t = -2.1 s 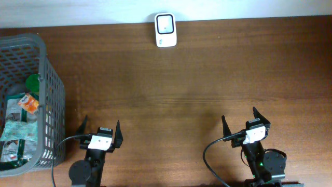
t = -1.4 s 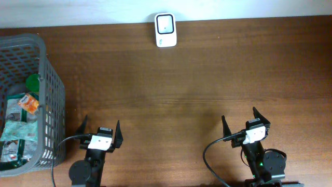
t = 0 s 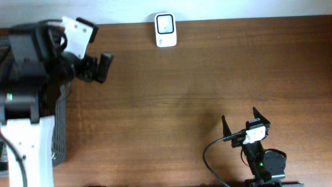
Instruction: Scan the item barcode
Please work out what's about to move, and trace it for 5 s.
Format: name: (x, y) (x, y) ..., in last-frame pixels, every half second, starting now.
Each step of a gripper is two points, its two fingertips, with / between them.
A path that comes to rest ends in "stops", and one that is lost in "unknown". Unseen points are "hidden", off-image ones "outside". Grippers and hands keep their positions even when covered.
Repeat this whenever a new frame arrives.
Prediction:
white tube with gold cap: hidden hidden hidden hidden hidden (53, 54) (145, 85) (178, 100) stops
robot's left gripper: (80, 43)/(112, 56) outside/(27, 63) (13, 138)/(35, 117) (41, 134)/(54, 125) (44, 126)/(45, 126) (45, 42)/(45, 42) (145, 83)/(145, 83) (179, 93)/(180, 93) (112, 40)/(141, 41) outside (13, 138)/(24, 121)

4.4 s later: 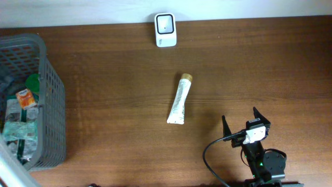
small teal packet: (20, 131) (21, 130) (22, 130) (61, 115) (111, 97) (154, 87) (161, 95) stops
jar with green lid: (34, 83) (34, 83) (34, 83) (34, 83) (34, 83) (34, 83) (34, 83) (34, 83) (34, 83) (34, 83) (59, 88)
robot's left gripper: outside/(1, 74) (10, 138)/(22, 120) (20, 136)/(33, 122) (20, 127)/(22, 124) (38, 40)/(41, 39) (155, 87)/(157, 87) (138, 63)/(161, 66) outside/(2, 51) (18, 96)/(38, 81) (26, 85)/(48, 74) (30, 85)/(44, 78)

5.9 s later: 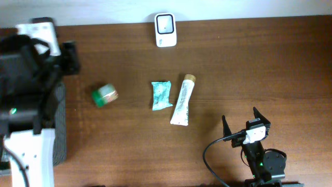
jar with green lid: (105, 96) (115, 92) (126, 88) stops
small orange tissue pack: hidden hidden (26, 99) (26, 99) (27, 100) (27, 101) hidden (137, 72) (145, 85) stops
gray plastic basket: (29, 103) (29, 103) (29, 103) (29, 103) (29, 103) (29, 103) (29, 103) (29, 103) (29, 103) (29, 103) (19, 108)
robot's left gripper: (58, 45)/(75, 43) (109, 53)/(130, 57) (98, 44)/(121, 50) outside (21, 96)/(33, 88) (31, 97)/(31, 97) (0, 59)/(0, 59) (138, 64)/(138, 64) (140, 73)/(151, 75) (58, 60)/(73, 58) (31, 63)/(47, 63)

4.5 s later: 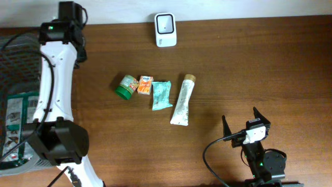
large flat green and white package: (21, 131) hidden (7, 131) (7, 131) (7, 131) (6, 131) (6, 131) (4, 134) hidden (134, 71) (156, 90)
gray plastic basket: (29, 103) (19, 108) (16, 110) stops
robot's left gripper: (58, 60)/(73, 58) (31, 63)/(47, 63) outside outside/(6, 108) (4, 133)/(23, 122) (11, 131)/(24, 123) (17, 127)/(17, 127) (17, 127)/(17, 127) outside (125, 59)/(125, 59) (157, 71)/(172, 77)

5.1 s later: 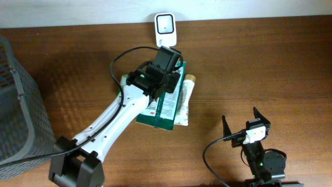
gray plastic basket: (16, 110) (16, 110) (9, 116) (5, 120) (3, 125) stops
robot's left gripper: (156, 70)/(172, 77) (41, 82)/(59, 76) (19, 104)/(35, 96) (16, 88)/(32, 83) (64, 47)/(86, 47) (59, 45)/(89, 45) (56, 45)/(86, 45) stops
robot's right gripper: (225, 117)/(251, 109) (225, 117)/(251, 109) (225, 117)/(251, 109) (225, 117)/(251, 109) (225, 117)/(251, 109) (225, 117)/(251, 109) (225, 117)/(251, 109) (225, 117)/(251, 109) (222, 118)/(248, 109) (221, 105)/(246, 96) (213, 97)/(235, 89)

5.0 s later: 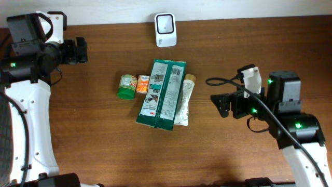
robot's right gripper: (213, 97)/(235, 89) (215, 91)/(234, 87) (215, 74)/(232, 74) (197, 78)/(209, 79) (197, 75)/(209, 76) (172, 89)/(184, 92) (167, 95)/(179, 97) (168, 95)/(180, 98) (167, 96)/(179, 99) (169, 96)/(179, 98) (163, 102)/(170, 102)

